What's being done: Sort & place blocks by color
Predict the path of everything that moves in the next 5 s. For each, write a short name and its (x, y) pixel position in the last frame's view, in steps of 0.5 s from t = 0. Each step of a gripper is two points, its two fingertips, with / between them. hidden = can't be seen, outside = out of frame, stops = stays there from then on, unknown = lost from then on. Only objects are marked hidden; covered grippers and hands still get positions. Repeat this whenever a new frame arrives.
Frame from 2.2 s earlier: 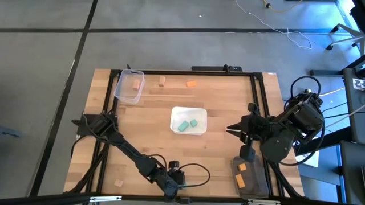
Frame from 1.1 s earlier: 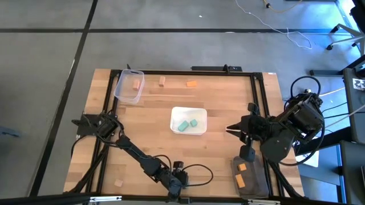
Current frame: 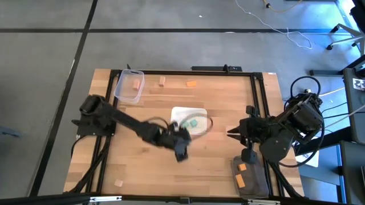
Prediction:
robot's left gripper: (188, 140)/(190, 145) (183, 115)/(185, 118) (182, 110)/(184, 115) (182, 112)/(184, 118) (162, 97)/(167, 101) (155, 81)/(162, 82) (161, 80)/(166, 82) (159, 80)/(165, 82) (160, 79)/(165, 80) (160, 78)/(165, 79) (160, 83)/(165, 85)
robot's right gripper: (228, 135)/(228, 132) (223, 127)/(224, 124) (222, 123)/(223, 120) (222, 123)/(223, 120) (222, 121)/(223, 119) (220, 114)/(221, 112) (215, 106)/(217, 104) (214, 96)/(216, 94) stops

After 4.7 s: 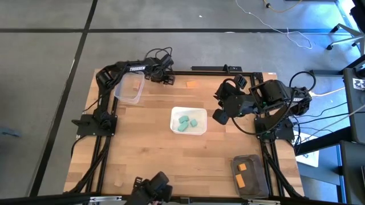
robot's left gripper: (160, 81)/(166, 83) (161, 83)/(164, 84) (153, 78)/(157, 80) (131, 81)/(135, 83) (126, 87)/(130, 89) (128, 91)/(132, 92) (127, 92)/(133, 93) (129, 104)/(134, 107) (124, 129)/(125, 134) (119, 162)/(117, 169) (117, 181)/(115, 188)
robot's right gripper: (214, 96)/(216, 94) (214, 97)/(215, 95) (214, 97)/(215, 95) (215, 92)/(216, 90) (214, 92)/(215, 90) (214, 92)/(215, 90) (214, 92)/(215, 90) (214, 93)/(215, 91) (208, 101)/(209, 99) (205, 102)/(206, 100) (205, 102)/(206, 100)

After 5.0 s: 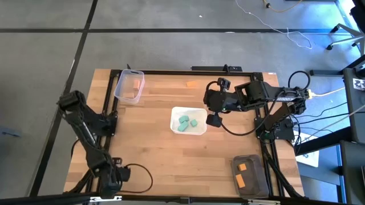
robot's left gripper: (117, 181)/(115, 188) (121, 179)/(119, 186) (121, 180)/(119, 187) (121, 179)/(119, 186) (122, 177)/(122, 184) (124, 177)/(125, 181) (132, 154)/(133, 158) (133, 119)/(136, 121) (133, 96)/(137, 98) (132, 86)/(136, 87) (133, 90)/(136, 91)

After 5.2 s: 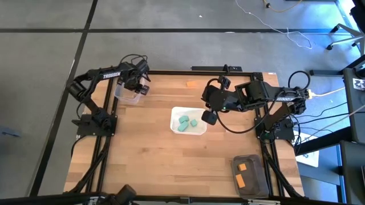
robot's left gripper: (133, 90)/(137, 92) (134, 90)/(140, 92) (139, 72)/(145, 76) (139, 69)/(144, 73) (139, 69)/(144, 73) (139, 69)/(145, 73) (139, 69)/(145, 73) (139, 69)/(145, 73) (139, 69)/(145, 73) (139, 69)/(145, 73) (142, 78)/(145, 83)
robot's right gripper: (202, 99)/(203, 96) (202, 99)/(203, 96) (199, 80)/(200, 78) (199, 76)/(200, 71) (195, 79)/(195, 74) (195, 85)/(194, 80) (195, 85)/(194, 81) (195, 84)/(194, 80) (195, 85)/(195, 81) (196, 83)/(195, 79) (197, 87)/(196, 83)

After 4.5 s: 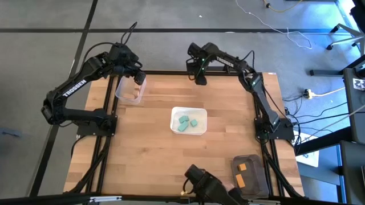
long orange block: (192, 77) hidden hidden hidden hidden (248, 166) hidden hidden (250, 167) stops
robot's left gripper: (139, 69)/(145, 73) (142, 78)/(145, 83) (148, 87)/(149, 93) (154, 98)/(153, 105) (154, 101)/(153, 108) (154, 100)/(153, 107) (154, 100)/(153, 107) (149, 98)/(148, 105) (135, 95)/(134, 103) (118, 89)/(118, 97) (98, 87)/(100, 95)
robot's right gripper: (196, 83)/(195, 79) (197, 87)/(196, 83) (213, 105)/(213, 100) (242, 136)/(244, 131) (245, 165)/(248, 162) (252, 173)/(256, 171) (251, 173)/(257, 169) (246, 173)/(250, 170) (226, 156)/(226, 155) (230, 114)/(230, 113) (254, 95)/(254, 95)

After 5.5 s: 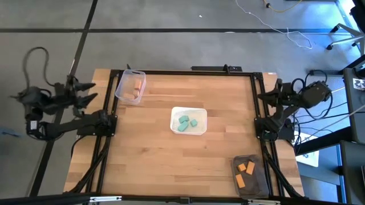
robot's left gripper: (96, 85)/(97, 93) (116, 89)/(118, 97) (134, 98)/(134, 106) (143, 106)/(142, 114) (145, 110)/(144, 118) (145, 114)/(143, 121) stops
robot's right gripper: (256, 96)/(256, 96) (258, 97)/(258, 97) (254, 119)/(254, 119) (239, 135)/(239, 135) (235, 138)/(235, 138) (233, 132)/(233, 131) (232, 128)/(232, 128) stops

